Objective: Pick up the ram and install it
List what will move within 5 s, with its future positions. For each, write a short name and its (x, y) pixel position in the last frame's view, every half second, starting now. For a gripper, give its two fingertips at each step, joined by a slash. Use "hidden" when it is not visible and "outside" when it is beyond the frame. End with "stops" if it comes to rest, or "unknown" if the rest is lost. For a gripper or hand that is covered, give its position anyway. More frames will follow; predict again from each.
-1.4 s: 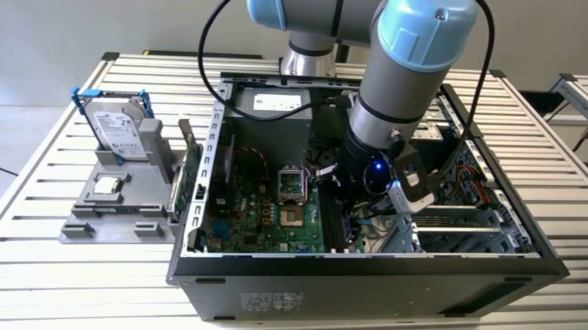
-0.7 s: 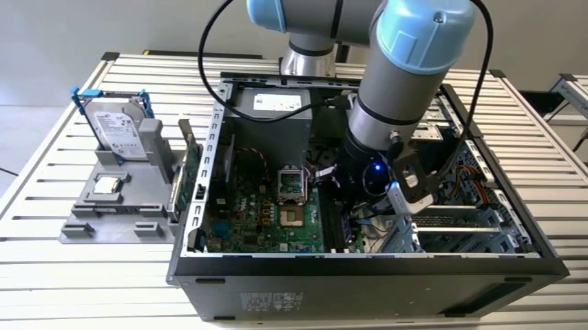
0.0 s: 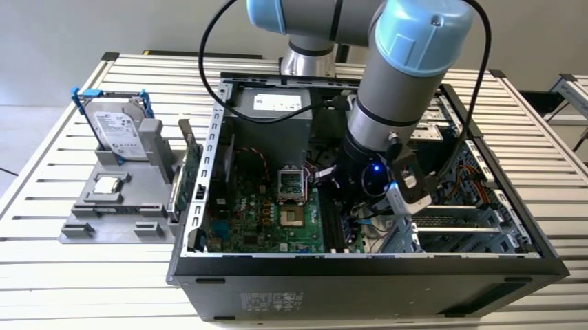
gripper: (344, 211)/(344, 211) (343, 211)/(343, 211) (343, 211)/(343, 211) (343, 211)/(343, 211) (343, 211)/(343, 211) (343, 211)/(343, 211) (343, 212)/(343, 212) (343, 212)/(343, 212) (369, 209)/(319, 207) stops

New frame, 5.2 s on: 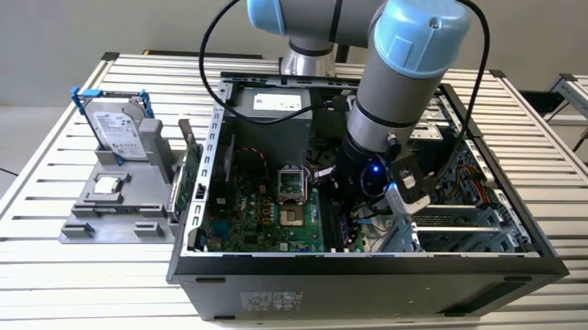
gripper: (370, 207)/(320, 205) (372, 202)/(321, 200) (375, 197)/(322, 195) (376, 194)/(323, 192) (377, 193)/(324, 190) (349, 196)/(349, 196) stops

